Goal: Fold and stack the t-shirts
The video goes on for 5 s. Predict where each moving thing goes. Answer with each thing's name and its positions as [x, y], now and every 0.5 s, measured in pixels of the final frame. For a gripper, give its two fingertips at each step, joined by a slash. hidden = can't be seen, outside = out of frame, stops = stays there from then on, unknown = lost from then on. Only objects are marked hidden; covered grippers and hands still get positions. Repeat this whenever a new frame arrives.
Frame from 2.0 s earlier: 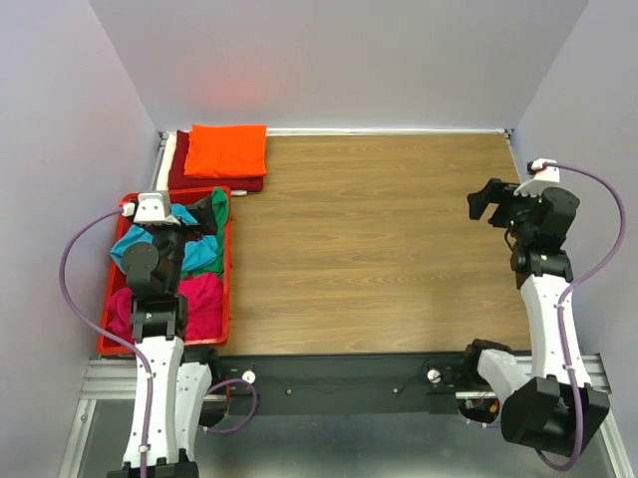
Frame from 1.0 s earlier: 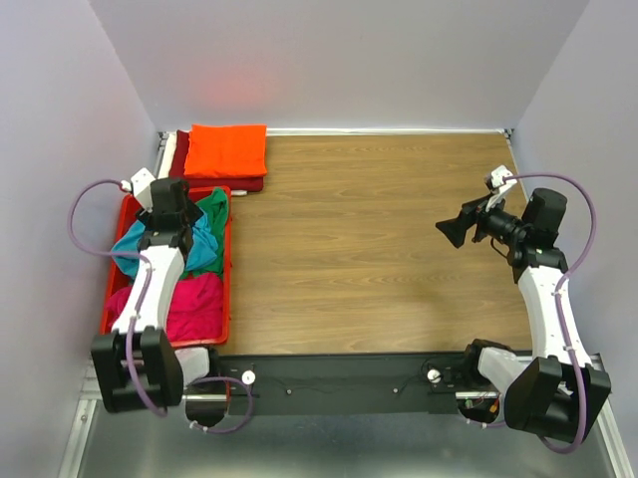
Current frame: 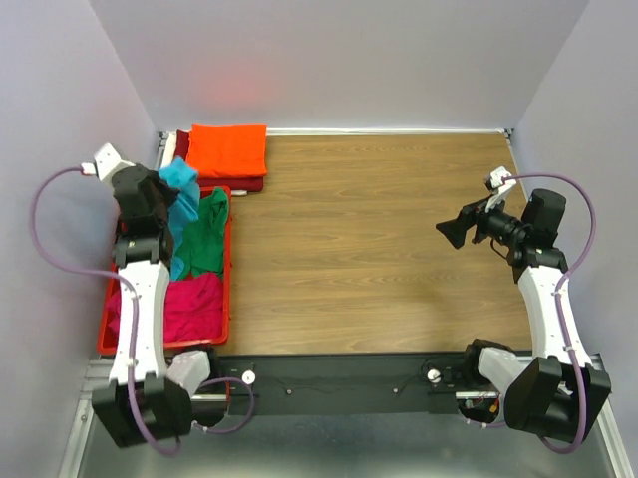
turquoise t-shirt: [172, 215] [267, 159] [391, 218] [374, 276] stops
robot's left gripper: [163, 180]/[163, 180] [264, 102]/[264, 102] [374, 145]/[374, 145] [300, 198]/[315, 197] [327, 185]/[342, 196] [346, 223]/[360, 235] [352, 228]/[366, 240] [347, 224]/[363, 238] stops
robot's right gripper: [438, 224]/[462, 208] [439, 224]/[463, 208] [445, 221]/[472, 208] [439, 230]/[462, 215] [406, 273]/[413, 250] [393, 295]/[396, 271] [395, 282]/[396, 276] [395, 279]/[396, 277] stops

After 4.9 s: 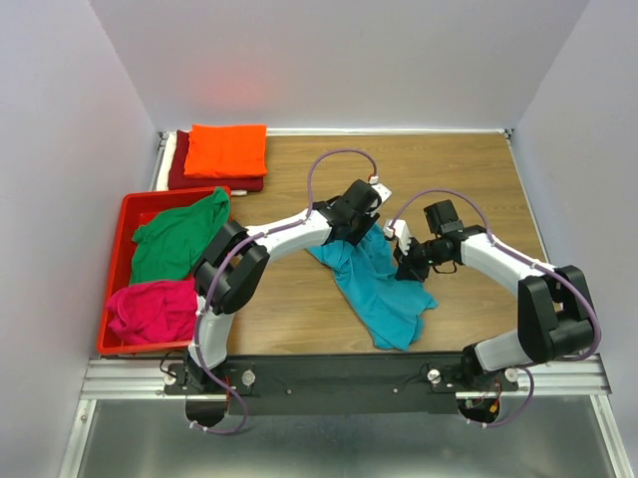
turquoise t-shirt: [374, 276] [374, 276] [375, 276] [375, 276] [376, 276] [376, 276] [376, 276] [376, 276] [376, 276] [377, 246] [377, 174]
robot's left gripper: [344, 224]/[356, 235] [344, 226]/[356, 237] [342, 234]/[346, 237] [345, 230]/[347, 231] [343, 230]/[353, 237] [342, 232]/[358, 243] [343, 234]/[348, 238] [339, 230]/[343, 233] [341, 236]/[341, 236] [332, 215]/[332, 215] [317, 79]/[317, 79]
robot's right gripper: [396, 277]/[396, 277] [396, 277]/[396, 277] [396, 278]/[396, 278] [398, 271]/[398, 271] [399, 272]/[399, 272] [400, 272]/[400, 272] [400, 273]/[400, 273] [400, 274]/[400, 274] [400, 274]/[400, 274] [406, 247]/[406, 247] [459, 102]/[459, 102]

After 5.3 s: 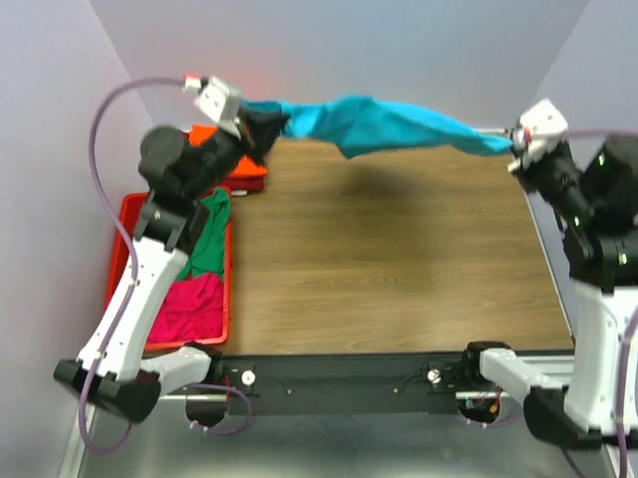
turquoise t-shirt: [377, 125] [401, 232] [409, 232] [409, 232] [401, 245] [390, 263] [387, 266] [389, 268] [390, 269] stops
robot's left gripper: [289, 114]/[289, 114] [298, 263]/[310, 275] [319, 241]/[334, 250] [379, 263]/[387, 269] [368, 293]/[376, 298] [330, 313]/[343, 318] [281, 209]/[310, 215] [280, 219]/[309, 225] [279, 222]/[307, 228] [283, 204]/[308, 210] [280, 197]/[304, 207]
robot's right gripper: [511, 143]/[511, 143] [471, 290]/[486, 267] [454, 260]/[469, 247] [462, 242]/[468, 239] [464, 248]/[472, 246] [460, 231]/[470, 228] [432, 187]/[441, 186] [428, 189]/[435, 189] [451, 201]/[451, 201] [467, 207]/[476, 207] [448, 175]/[456, 177]

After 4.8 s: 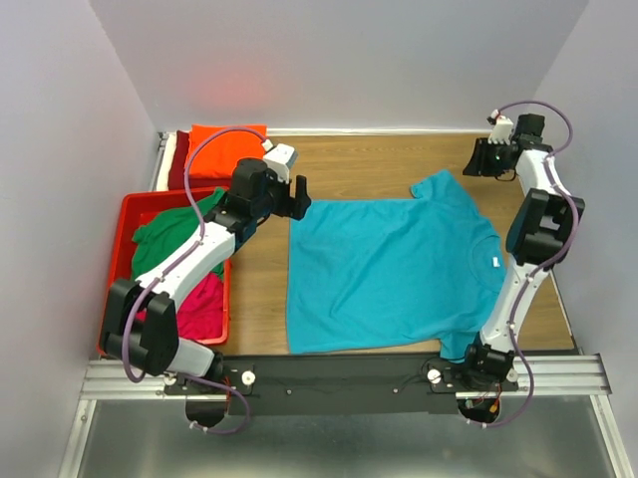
turquoise t-shirt: [395, 269] [395, 269] [395, 269] [395, 269] [395, 269] [394, 260] [393, 236] [391, 213] [409, 179] [434, 164] [404, 264]
robot's left gripper: [285, 191]/[309, 200] [275, 196]/[300, 206] [275, 200]/[299, 209] [278, 206]/[297, 209] [286, 203]/[298, 204] [300, 202]/[300, 202] [291, 193]/[291, 193] [285, 155]/[285, 155] [247, 84]/[247, 84] [242, 96]/[242, 96] [288, 187]/[288, 187]
robot's right gripper: [462, 173]/[471, 173] [441, 169]/[449, 170] [441, 172]/[444, 173] [443, 174]/[443, 174] [440, 177]/[440, 177] [439, 182]/[439, 182] [445, 185]/[445, 185] [477, 131]/[477, 131] [584, 14]/[584, 14] outside [485, 135]/[485, 135]

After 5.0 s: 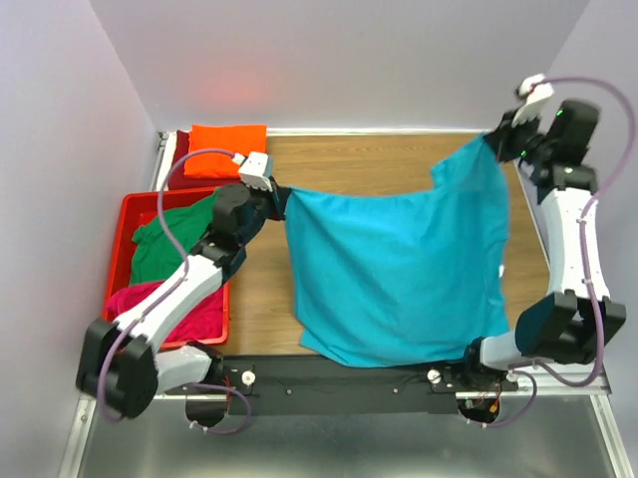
turquoise t-shirt: [404, 264] [387, 246] [386, 240] [384, 241] [384, 245] [384, 249] [383, 253] stops
robot's left gripper: [288, 187]/[288, 187] [301, 173]/[301, 173] [293, 160]/[293, 160] [286, 162]/[286, 162] [287, 170]/[287, 170] [284, 178]/[284, 178] [282, 186]/[282, 186] [282, 198]/[287, 199] [229, 159]/[263, 167] [241, 191]/[272, 200] [246, 190]/[275, 201]
robot's right gripper: [484, 135]/[484, 135] [455, 172]/[455, 172] [464, 151]/[464, 151] [467, 160]/[467, 160] [463, 173]/[463, 173] [465, 180]/[465, 180] [466, 192]/[466, 192] [465, 213]/[465, 213] [452, 245]/[466, 236] [453, 214]/[460, 212] [462, 216]/[465, 215]

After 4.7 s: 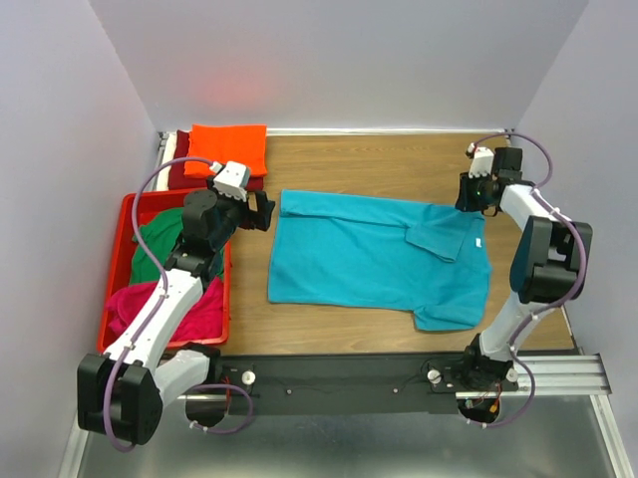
turquoise t-shirt: [382, 257] [382, 257] [383, 256] [396, 242] [407, 228] [407, 228] [406, 228] [399, 229] [393, 229] stops
robot's left gripper: [243, 191]/[273, 201] [247, 191]/[277, 202] [255, 197]/[283, 208] [253, 194]/[281, 205] [282, 209]/[305, 224] [337, 267]/[343, 285] [329, 283]/[333, 299] [326, 289]/[326, 289] [299, 275]/[299, 275] [304, 276]/[304, 276] [306, 276]/[306, 276]
robot's right gripper: [456, 206]/[462, 206] [463, 217]/[467, 216] [467, 216]/[468, 215] [468, 184]/[468, 184] [450, 172]/[463, 171] [430, 220]/[443, 210] [432, 229]/[445, 218] [446, 238]/[461, 220] [467, 284]/[473, 264] [468, 310]/[471, 295] [465, 295]/[468, 285]

